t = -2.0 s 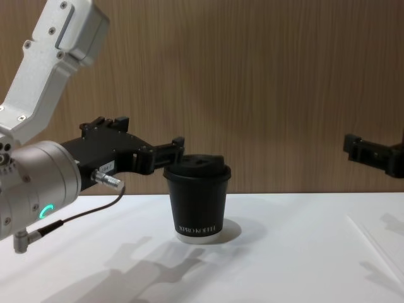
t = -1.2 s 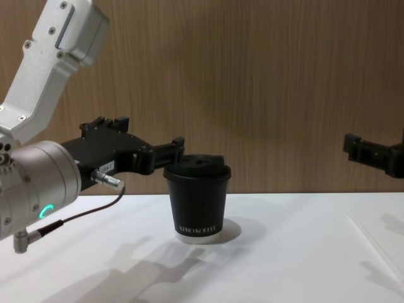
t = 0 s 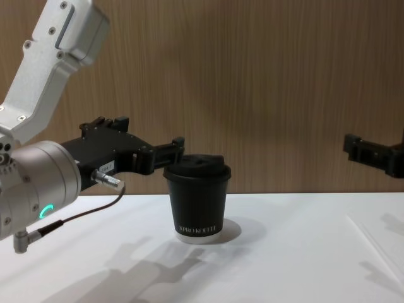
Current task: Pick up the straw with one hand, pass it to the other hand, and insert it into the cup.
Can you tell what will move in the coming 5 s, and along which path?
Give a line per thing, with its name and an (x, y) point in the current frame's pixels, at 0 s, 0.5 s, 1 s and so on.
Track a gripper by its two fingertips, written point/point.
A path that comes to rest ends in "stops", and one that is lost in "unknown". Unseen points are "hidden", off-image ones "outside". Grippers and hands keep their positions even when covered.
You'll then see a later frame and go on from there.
right gripper: (348, 143)/(403, 135) (348, 143)/(403, 135) (354, 153)/(403, 146) (358, 184)/(403, 176) (361, 214)/(403, 206) (365, 240)/(403, 232) (366, 250)/(403, 242) (366, 255)/(403, 247) (369, 262)/(403, 254) (372, 274)/(403, 267) (371, 282)/(403, 274)

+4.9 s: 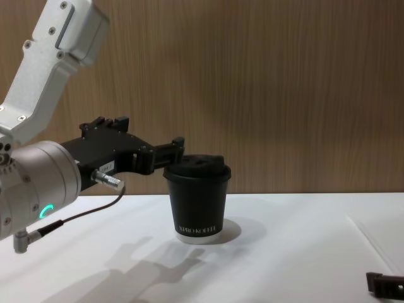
white straw: (377, 251) (377, 251) (377, 251) (377, 251) (377, 251) (377, 251) (377, 251) (369, 250) (359, 249) (357, 247) (355, 238)
right gripper: (371, 282)/(403, 275) (373, 281)/(403, 274) (376, 280)/(403, 273) (378, 279)/(403, 274) (381, 279)/(403, 274) (384, 278)/(403, 274) (387, 278)/(403, 274) (390, 278)/(403, 274) (394, 278)/(403, 275) (396, 278)/(403, 275) (398, 271)/(403, 268)

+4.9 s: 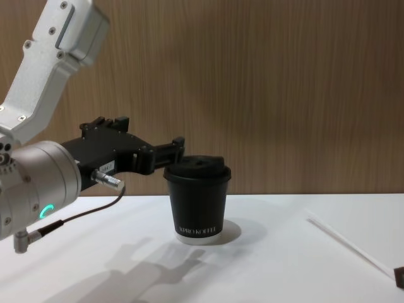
white straw: (355, 245) (354, 213) (350, 170) (341, 112) (332, 53) (327, 9) (323, 0) (320, 0) stops
left gripper: (179, 146)/(123, 124) (179, 146)/(123, 124) (179, 146)/(123, 124) (179, 146)/(123, 124) (179, 146)/(123, 124) (179, 146)/(123, 124) (179, 146)/(123, 124) (179, 146)/(123, 124) (190, 117)/(134, 97) (206, 73)/(151, 58) (224, 17)/(170, 14)
right gripper: (398, 278)/(403, 275) (397, 246)/(403, 243) (392, 204)/(398, 201) (381, 146)/(387, 142) (371, 88)/(376, 84) (361, 42)/(367, 37) (356, 15)/(361, 11) (352, 4)/(358, 1) (351, 1)/(357, 0) stops

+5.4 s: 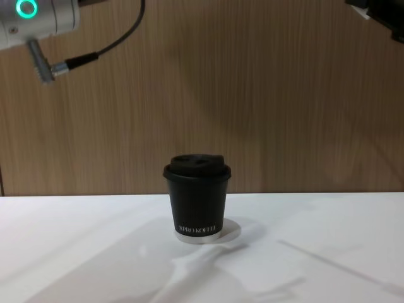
white straw: (319, 0) (319, 0) (319, 0) (319, 0) (319, 0) (318, 0) (318, 0) (311, 0) (303, 0) (287, 1) (261, 5)
right gripper: (350, 0)/(356, 0) (350, 0)/(356, 0) (350, 0)/(356, 0) (350, 0)/(356, 0) (350, 0)/(356, 0) (350, 0)/(356, 0) (350, 0)/(356, 0) (349, 0)/(357, 0) (347, 0)/(359, 0) (342, 0)/(363, 0) (333, 1)/(369, 0)

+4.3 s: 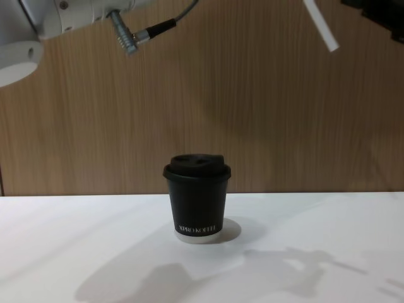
white straw: (298, 0) (271, 3) (245, 7) (206, 14) (170, 27) (156, 39) (154, 50) (155, 60) (159, 67) (164, 71) (169, 74)
left gripper: outside outside outside outside outside (162, 6)/(155, 4) (160, 19)/(153, 14) (161, 32)/(155, 25) (165, 42)/(159, 36) (170, 49)/(165, 43) (175, 53)/(171, 48)
right gripper: (345, 0)/(360, 0) (337, 0)/(366, 0) (328, 1)/(372, 0) (323, 1)/(376, 0) stops

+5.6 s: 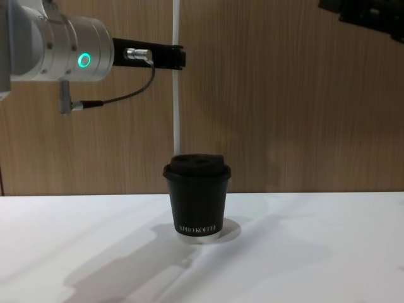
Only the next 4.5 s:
white straw: (175, 78) (179, 89) (182, 99) (182, 127) (181, 154) (181, 160) stops
left gripper: (182, 59)/(179, 54) (187, 63)/(182, 58) (191, 68)/(185, 63) (201, 70)/(185, 64) (211, 72)/(186, 65) (212, 66)/(182, 61) (213, 58)/(178, 54) (218, 50)/(177, 47) (222, 42)/(175, 40) (224, 41)/(176, 39)
right gripper: (323, 1)/(376, 0) (323, 1)/(376, 0) (323, 1)/(376, 0) (323, 1)/(376, 0) (323, 1)/(376, 0) (318, 1)/(371, 0) (309, 0)/(365, 0) (295, 1)/(351, 0) (280, 1)/(338, 0) (279, 1)/(337, 0)

